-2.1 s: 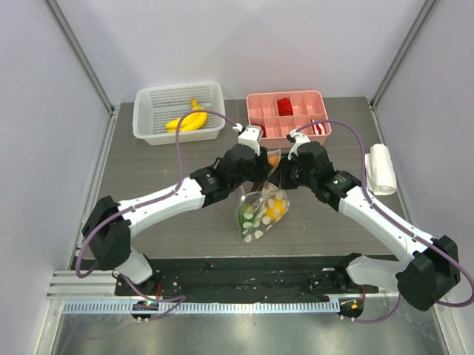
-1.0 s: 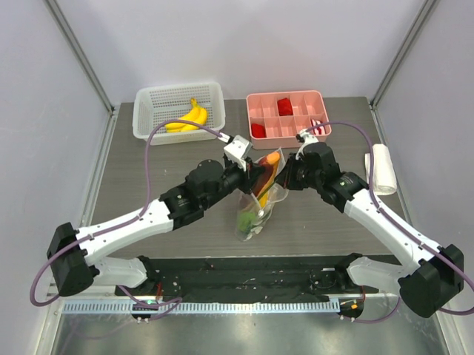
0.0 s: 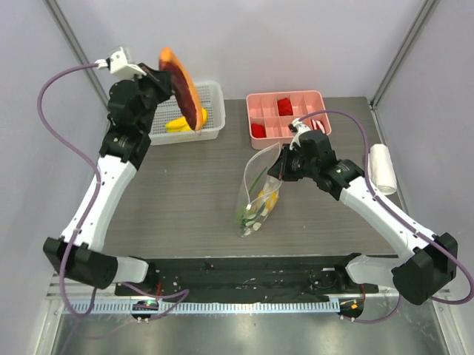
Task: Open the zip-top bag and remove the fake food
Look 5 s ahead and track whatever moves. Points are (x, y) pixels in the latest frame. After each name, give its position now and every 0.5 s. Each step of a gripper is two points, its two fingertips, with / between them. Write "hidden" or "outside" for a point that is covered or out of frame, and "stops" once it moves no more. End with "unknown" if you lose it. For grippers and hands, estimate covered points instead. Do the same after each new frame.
clear polka-dot zip-top bag: (259, 190) (259, 189) (258, 189) (255, 189) (248, 189) (244, 189) (242, 190) (241, 193) (232, 193) (231, 199) (232, 205)
orange and dark red fake food slice: (181, 89) (178, 102) (182, 101) (179, 107) stops
green fake fruit: (247, 216) (247, 216) (247, 216) (245, 216) (242, 216) (238, 217) (237, 217) (235, 215) (235, 217) (233, 220) (234, 225)
yellow fake lemon: (268, 198) (267, 197) (267, 197) (264, 197) (259, 195) (247, 189) (249, 191) (255, 194) (242, 192) (243, 194) (242, 196)
fake green onion: (252, 195) (252, 194) (251, 194) (247, 193) (241, 193) (237, 196) (238, 203) (237, 205) (233, 207) (233, 210) hidden
robot's left gripper: (168, 72)/(169, 71) (155, 96)/(155, 95) (158, 108)/(156, 93) (172, 122)/(174, 103) (243, 137)/(257, 137) (243, 164)/(245, 164) (245, 179)/(245, 179) (234, 184)/(239, 184) (231, 184)/(237, 185) (230, 206)/(236, 207) (227, 216)/(236, 219)
robot's right gripper: (269, 173)/(269, 173) (269, 172)/(269, 172) (267, 172)/(267, 172) (268, 170)/(268, 170) (251, 172)/(251, 172) (249, 172)/(250, 172) (247, 173)/(247, 173) (242, 174)/(242, 174) (228, 174)/(228, 174) (231, 179)/(232, 179) (230, 180)/(230, 180)

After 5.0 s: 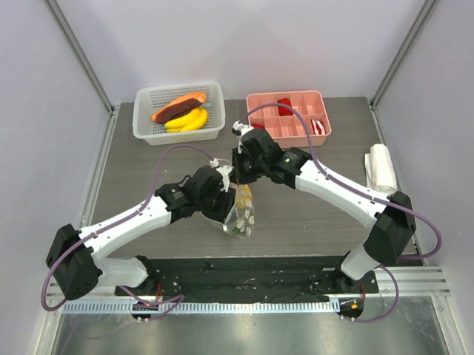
clear polka-dot zip-top bag: (232, 205) (232, 207) (231, 209) (232, 211) (230, 214) (214, 214) (206, 217) (209, 213) (221, 195) (221, 191) (222, 188)
green fake fruit: (234, 225) (234, 229) (232, 232) (231, 234) (228, 235) (208, 235) (199, 243) (204, 240) (212, 215) (212, 211) (214, 208)
yellow fake lemon: (242, 196) (243, 198) (243, 201) (243, 204) (241, 205) (222, 204) (212, 209) (215, 209) (223, 182) (230, 188) (236, 191)
robot's left gripper: (227, 216)/(236, 219) (219, 221)/(228, 223) (216, 220)/(228, 222) (213, 225)/(229, 228) (218, 223)/(224, 224) (211, 217)/(215, 218) (203, 211)/(214, 212) (205, 205)/(224, 207) (217, 184)/(238, 187) (221, 171)/(232, 173) (223, 169)/(226, 169)
robot's right gripper: (230, 180)/(230, 180) (229, 185)/(229, 185) (228, 186)/(228, 186) (229, 190)/(230, 190) (232, 193)/(232, 193) (229, 192)/(229, 192) (225, 192)/(225, 192) (220, 187)/(220, 187) (234, 175)/(235, 175) stops

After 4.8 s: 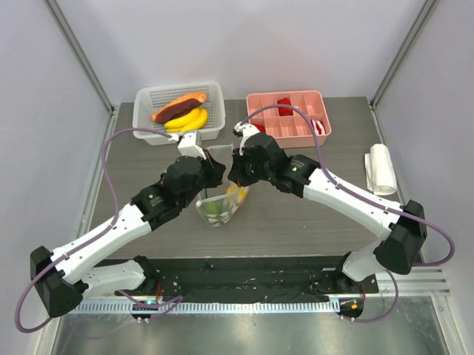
clear polka-dot zip-top bag: (221, 189) (223, 187) (224, 189) (223, 190) (223, 191) (227, 189) (235, 189) (239, 188) (239, 185) (238, 180) (237, 176)
green fake fruit: (213, 209) (216, 208) (217, 210) (215, 214) (215, 216) (224, 213) (235, 210) (238, 207) (237, 200) (237, 188) (230, 174)
yellow fake lemon: (237, 193) (233, 188) (233, 187) (234, 187) (235, 187) (237, 180) (245, 176) (249, 177) (248, 174) (245, 165) (243, 163)
fake green onion: (209, 199) hidden hidden hidden hidden hidden hidden hidden hidden hidden (239, 180)
robot's left gripper: (224, 165)/(224, 165) (227, 182)/(229, 182) (218, 198)/(224, 200) (213, 204)/(224, 209) (209, 206)/(220, 211) (208, 206)/(222, 212) (229, 204)/(242, 209) (229, 205)/(241, 210) (225, 196)/(233, 198) (221, 183)/(229, 185) (224, 177)/(232, 180)
robot's right gripper: (230, 176)/(231, 176) (235, 173)/(235, 173) (237, 174)/(237, 173) (237, 173)/(238, 173) (239, 175)/(239, 175) (240, 173)/(240, 173) (252, 160)/(252, 160) (250, 165)/(250, 165) (249, 169)/(250, 169) (248, 168)/(248, 168) (245, 163)/(245, 163)

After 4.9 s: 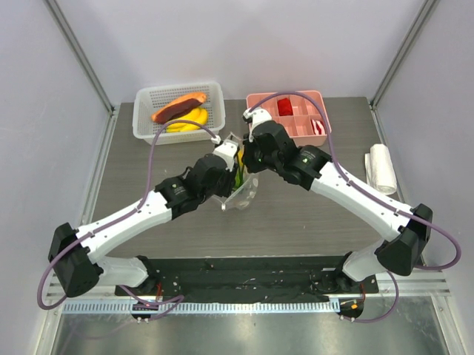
clear polka-dot zip-top bag: (237, 176) (238, 177) (240, 179) (242, 181) (245, 183) (244, 182) stops
green fake fruit: (236, 179) (208, 158) (179, 136) (182, 120) (193, 109) (199, 119) (202, 126) stops
yellow fake lemon: (243, 158) (243, 179) (243, 199) (244, 203) (245, 202) (246, 202) (246, 203) (247, 203) (247, 203) stops
fake green onion: (240, 180) (237, 181) (235, 182) (237, 185) (240, 188) (240, 188) (241, 189) (241, 190) (239, 194) (240, 195) (240, 198)
robot's left gripper: (226, 178)/(234, 181) (231, 162)/(239, 164) (185, 149)/(195, 149) (170, 121)/(176, 116) (191, 111)/(195, 105) (192, 123)/(209, 108) (211, 135)/(224, 133) (244, 184)/(247, 185) (245, 167)/(245, 167) (236, 181)/(236, 181) (244, 187)/(245, 187)
robot's right gripper: (244, 160)/(244, 160) (246, 166)/(246, 165) (256, 171)/(256, 171) (259, 169)/(260, 169) (259, 169)/(260, 169) (259, 169)/(259, 168) (256, 169)/(257, 169) (254, 170)/(254, 170) (252, 170)/(252, 170) (249, 171)/(249, 171) (248, 171)/(248, 171)

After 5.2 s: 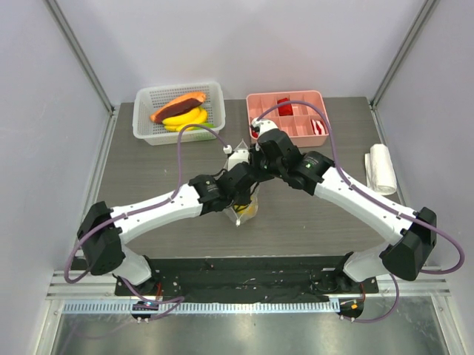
yellow fake lemon: (245, 207) (247, 208) hidden hidden hidden (256, 195) (252, 194) (248, 196) (252, 193) (256, 189) hidden
robot's left gripper: (247, 196)/(248, 196) (238, 202)/(250, 203) (237, 204)/(251, 205) (236, 207)/(252, 208) (241, 202)/(254, 204) (244, 200)/(258, 202) (243, 195)/(246, 195) (239, 193)/(248, 194) (241, 196)/(254, 197) (242, 195)/(261, 197) (247, 191)/(262, 193)
robot's right gripper: (248, 172)/(248, 172) (251, 172)/(251, 172) (255, 174)/(255, 174) (252, 179)/(252, 179) (251, 178)/(251, 178) (251, 179)/(251, 179) (257, 175)/(257, 174) (260, 174)/(260, 174) stops

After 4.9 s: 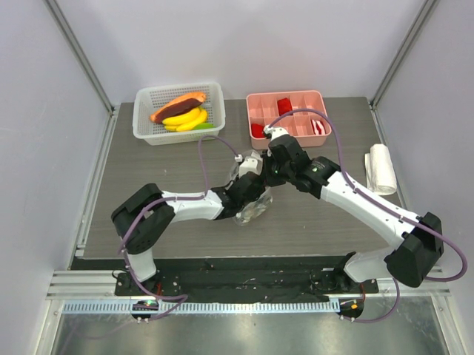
yellow fake lemon: hidden hidden hidden hidden (258, 159) (229, 140) (192, 123) (162, 111) (163, 126) stops
fake green onion: hidden hidden hidden hidden (236, 194) (244, 184) (246, 184) (247, 184) (246, 183) stops
robot's left gripper: (247, 192)/(262, 194) (240, 188)/(256, 191) (236, 181)/(253, 184) (236, 182)/(253, 185) (252, 167)/(270, 170) (198, 130)/(214, 126) (162, 128)/(173, 119) (152, 115)/(164, 103) (163, 124)/(175, 115) (243, 174)/(247, 175) (257, 172)/(265, 176)
robot's right gripper: (261, 177)/(262, 177) (262, 174)/(263, 174) (260, 163)/(260, 163) (272, 169)/(272, 169) (273, 171)/(273, 171) (274, 170)/(274, 170) (273, 171)/(273, 171) (272, 172)/(272, 172) (271, 172)/(271, 172) stops

